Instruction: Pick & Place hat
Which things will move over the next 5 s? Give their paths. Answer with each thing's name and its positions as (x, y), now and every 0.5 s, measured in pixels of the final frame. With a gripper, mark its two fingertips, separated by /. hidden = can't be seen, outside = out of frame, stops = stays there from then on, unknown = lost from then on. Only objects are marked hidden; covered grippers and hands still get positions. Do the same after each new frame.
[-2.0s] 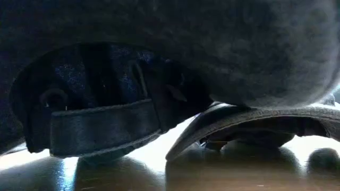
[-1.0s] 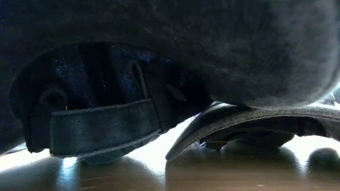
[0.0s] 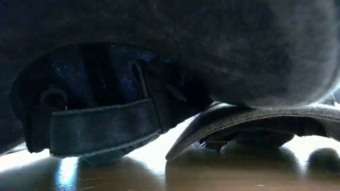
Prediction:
gray denim cap: (175, 42) (175, 42) (175, 42) (175, 42) (175, 42) (175, 42) (175, 42) (175, 42) (175, 43) (174, 47) (173, 51)
navy cap with strap: (106, 93) (106, 93) (106, 93) (106, 93) (106, 93) (106, 93) (106, 93) (106, 93) (106, 93) (102, 97) (98, 101)

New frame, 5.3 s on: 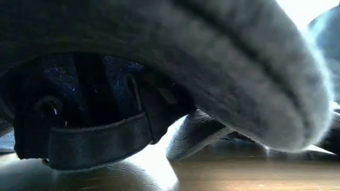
charcoal baseball cap: (329, 58) (329, 59) (329, 60) (329, 61) (331, 64) (332, 69) (333, 80) (334, 91) (335, 95) stops

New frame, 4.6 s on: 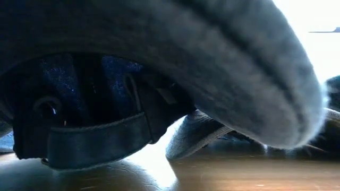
charcoal baseball cap: (335, 95) (335, 95) (335, 95) (335, 95) (335, 92) (333, 67) (324, 42) hidden hidden hidden hidden

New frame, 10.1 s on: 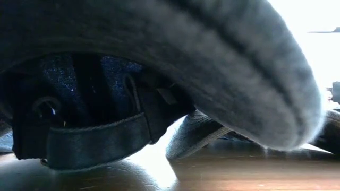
gray denim cap: (169, 53) (169, 53) (169, 53) (169, 53) (169, 52) (169, 51) (171, 52) (168, 56) (111, 112) (103, 120) (102, 121)
olive gray stitched cap: (258, 126) (258, 126) (258, 126) (258, 126) (258, 126) (258, 126) (258, 126) (261, 126) (289, 127) (292, 109) (292, 105)
charcoal baseball cap: hidden hidden hidden hidden hidden hidden hidden hidden (220, 73) (225, 70) (228, 69)
clear plastic bin: hidden hidden hidden hidden hidden hidden hidden hidden (258, 98) (262, 95) (264, 91)
right gripper: outside outside outside outside outside outside outside outside (327, 76)/(338, 74) (335, 42)/(339, 34) (335, 35)/(339, 27)

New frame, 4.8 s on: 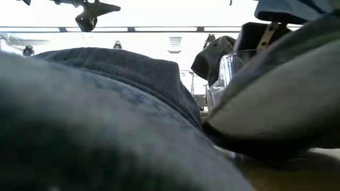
olive gray stitched cap: (290, 95) (295, 116) (293, 119) (291, 122) (290, 125) (290, 120) (291, 117) (288, 119) (286, 121) stops
charcoal baseball cap: (227, 69) (229, 70) (228, 73) (227, 75) (225, 77) (225, 75) (224, 73) (224, 73) (223, 74) (223, 74) (222, 77)
clear plastic bin: (263, 91) (265, 91) (261, 94) (258, 98) (255, 101) (256, 98) (257, 96) (256, 96) (256, 97) (255, 98) (254, 100)
right gripper: (332, 29)/(339, 21) (337, 42)/(339, 34) (329, 53)/(334, 47) (320, 64)/(328, 60) (311, 74)/(323, 73) (320, 62)/(332, 59) (323, 53)/(335, 49) (303, 60)/(313, 58) (283, 67)/(291, 66) (269, 69)/(276, 70) (277, 53)/(286, 54)

